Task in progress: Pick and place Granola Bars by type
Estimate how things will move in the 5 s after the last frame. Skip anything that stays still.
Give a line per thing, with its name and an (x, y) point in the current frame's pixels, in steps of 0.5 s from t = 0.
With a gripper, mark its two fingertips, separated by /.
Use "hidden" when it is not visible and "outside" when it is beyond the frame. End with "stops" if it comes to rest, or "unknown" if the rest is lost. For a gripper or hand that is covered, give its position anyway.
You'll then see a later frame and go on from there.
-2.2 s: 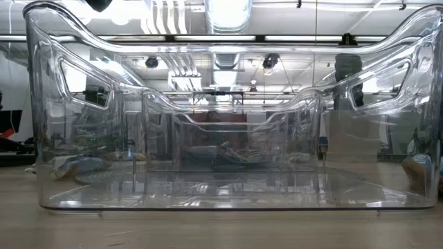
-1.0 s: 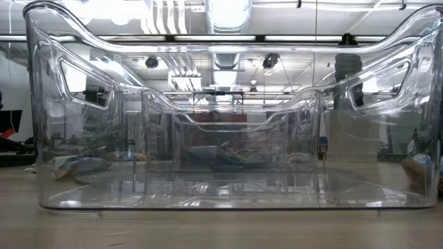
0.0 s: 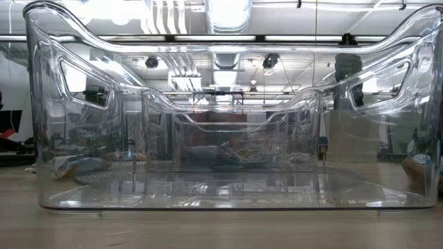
blue and yellow granola bar: hidden hidden hidden hidden hidden hidden hidden hidden (357, 7) (292, 30) (266, 76)
robot's right gripper: outside outside outside outside outside outside outside outside outside/(346, 2) (291, 44)/(290, 47) (271, 72)/(269, 75)

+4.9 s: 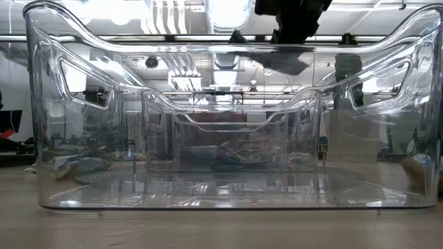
blue granola bar: (239, 159) (221, 159) stops
blue and yellow granola bar: (269, 55) (258, 157) stops
robot's right gripper: (272, 66)/(271, 68) (267, 77)/(264, 85) outside/(248, 9) outside outside outside outside outside stops

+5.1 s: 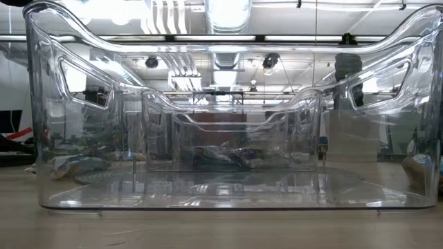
blue and green granola bar: hidden hidden hidden hidden hidden hidden hidden hidden hidden (105, 1) (204, 24)
robot's left gripper: outside outside outside outside outside outside outside outside outside outside (194, 35)/(192, 30)

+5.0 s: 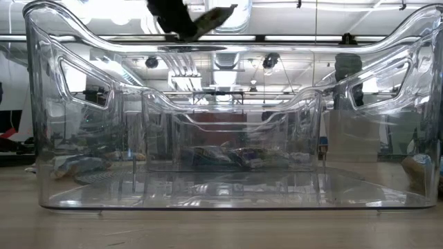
blue and green granola bar: (204, 24) (211, 75) (199, 155) (197, 159) stops
robot's left gripper: (194, 35)/(192, 30) (198, 77)/(195, 72) (202, 78)/(197, 67) (204, 33)/(202, 25) outside outside outside outside outside outside outside
robot's right gripper: outside outside outside outside outside outside outside outside outside outside outside/(378, 5)

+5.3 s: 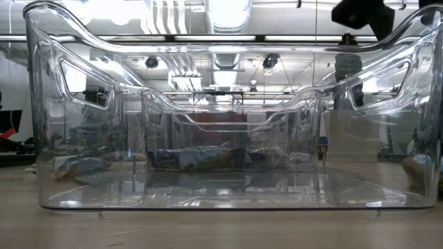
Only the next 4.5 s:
orange and blue granola bar: (424, 174) (424, 174) (424, 174) (424, 174) (424, 174) (424, 173) (423, 173) (426, 171) (429, 129) (423, 32)
robot's right gripper: (428, 24)/(388, 45) (439, 35)/(396, 58) (442, 103)/(396, 112) (437, 129)/(387, 131) outside/(388, 105) outside/(399, 120) outside/(407, 170) outside/(433, 187) outside outside

